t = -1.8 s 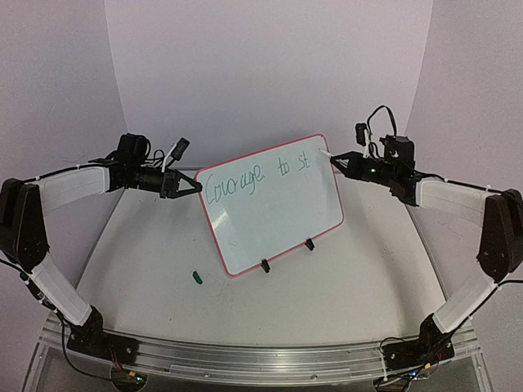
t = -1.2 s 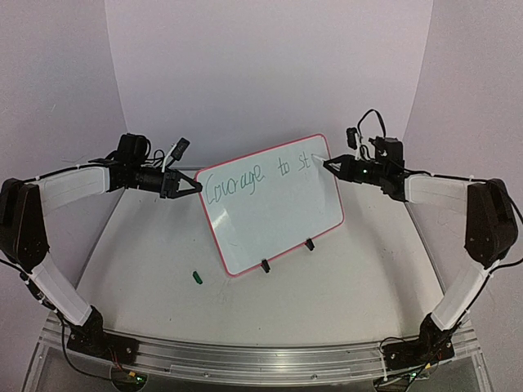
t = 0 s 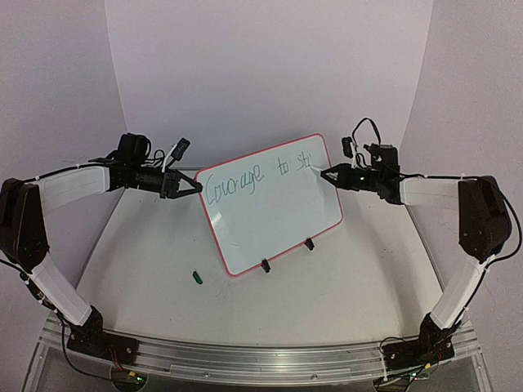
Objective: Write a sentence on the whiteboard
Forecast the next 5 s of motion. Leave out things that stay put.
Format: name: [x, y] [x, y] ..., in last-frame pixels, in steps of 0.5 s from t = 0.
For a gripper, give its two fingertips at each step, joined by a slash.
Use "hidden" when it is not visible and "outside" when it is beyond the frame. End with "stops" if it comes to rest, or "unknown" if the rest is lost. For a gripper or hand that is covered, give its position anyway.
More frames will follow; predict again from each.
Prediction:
white marker: [324, 172] [326, 164] [325, 161] [328, 167] [328, 164] [326, 160] [327, 164] [327, 166] [327, 159] stops
right gripper: [320, 176]/[321, 171] [322, 168]/[323, 164] [321, 165]/[322, 161] [323, 171]/[324, 167] [324, 168]/[325, 164] [322, 163]/[323, 160] [322, 168]/[323, 164] [323, 170]/[324, 166] [323, 162]/[324, 159] stops

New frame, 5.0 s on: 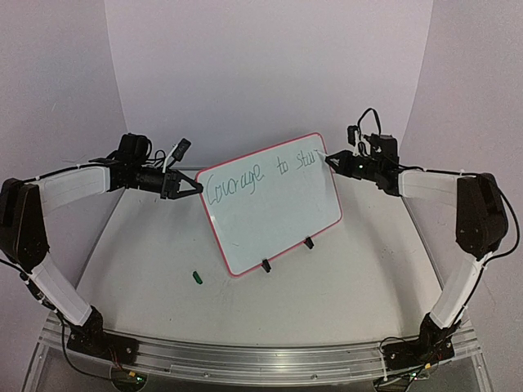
white marker: [328, 158] [330, 165] [333, 161] [333, 158] [331, 156] [332, 163] [332, 150] [330, 155] [332, 163] [340, 157] [353, 153]
right gripper: [324, 161]/[325, 158] [326, 169]/[327, 165] [328, 165]/[329, 161] [328, 161]/[329, 158] [327, 160]/[328, 156] [327, 167]/[328, 163] [328, 154]/[328, 149] [326, 158]/[327, 155] [328, 166]/[328, 163] [336, 161]/[337, 157] [349, 157]/[350, 153]

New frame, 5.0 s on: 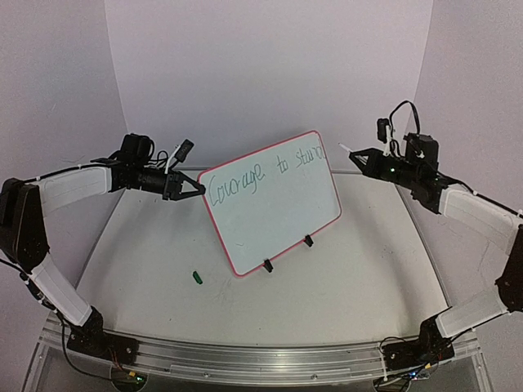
white marker: [353, 153] [312, 192] [282, 208] [249, 225] [242, 228] [243, 228] [246, 223] [242, 220] [244, 229] [249, 236] [252, 225]
right gripper: [349, 157]/[350, 153] [308, 196]/[309, 192] [279, 214]/[279, 209] [245, 230]/[246, 225] [238, 232]/[239, 228] [240, 232]/[240, 228] [242, 228]/[242, 224] [238, 225]/[239, 221] [240, 233]/[241, 229] [245, 240]/[246, 236] [248, 230]/[249, 226]

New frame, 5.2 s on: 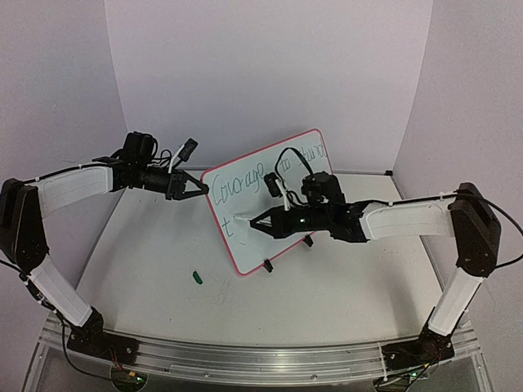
white marker: [253, 220] [254, 226] [254, 225] [252, 229] [255, 233] [255, 229] [256, 229] [258, 223] [256, 215] [257, 215] [260, 212]
right gripper: [249, 225]/[250, 221] [250, 230]/[250, 226] [250, 229]/[250, 225] [249, 233]/[249, 229] [251, 237]/[252, 233] [252, 233]/[252, 229] [253, 233]/[253, 229] [254, 227]/[255, 223] [253, 219]/[253, 215] [253, 219]/[253, 215] [256, 217]/[257, 213]

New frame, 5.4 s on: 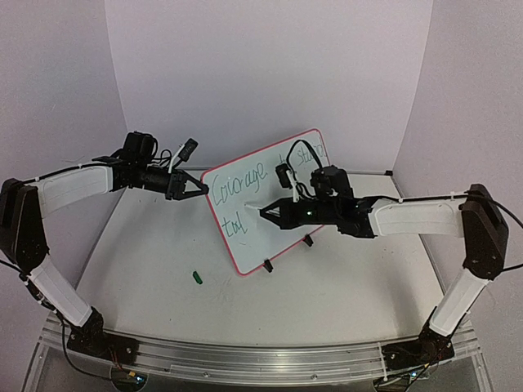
white marker: [263, 210] [260, 213] [264, 225] [267, 225] [271, 217] [271, 224] [271, 226] [279, 219] [306, 197] [311, 193] [325, 192]
left gripper: [208, 192]/[207, 188] [208, 192]/[207, 188] [208, 192]/[207, 188] [208, 192]/[207, 188] [208, 192]/[207, 188] [208, 192]/[207, 188] [208, 192]/[207, 188] [209, 194]/[208, 190] [212, 200]/[211, 195] [209, 201]/[208, 196] [196, 229]/[196, 224]
right gripper: [259, 215]/[260, 211] [256, 217]/[257, 213] [260, 230]/[260, 226] [262, 229]/[263, 225] [267, 222]/[268, 217] [267, 229]/[268, 225] [267, 231]/[267, 227] [275, 223]/[276, 219] [301, 202]/[302, 198] [307, 198]/[308, 193] [321, 197]/[322, 193]

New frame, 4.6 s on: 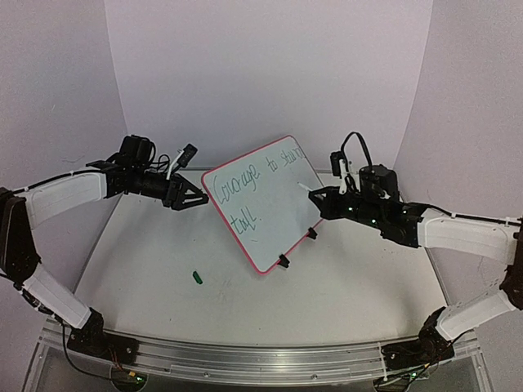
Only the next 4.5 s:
white marker: [312, 192] [327, 193] [334, 194] [337, 197] [340, 200] [344, 202] [347, 205] [349, 207] [351, 209] [353, 210]
green marker cap: [197, 278] [197, 278] [197, 278] [197, 278] [197, 279] [196, 286] [195, 291] [195, 293] [198, 295] [200, 296]
left gripper: [208, 201]/[207, 196] [195, 233]/[194, 228] [196, 251]/[196, 247] [207, 261]/[207, 256] [213, 270]/[213, 265] [207, 281]/[209, 277] [204, 289]/[206, 285] [204, 295]/[206, 291] [203, 300]/[206, 293] [201, 302]/[205, 294]
right gripper: [308, 197]/[309, 192] [323, 197]/[324, 193] [330, 199]/[332, 195] [333, 202]/[334, 197] [335, 204]/[337, 200] [338, 207]/[340, 202] [342, 210]/[344, 205] [344, 212]/[346, 207] [346, 214]/[348, 209] [348, 215]/[350, 210]

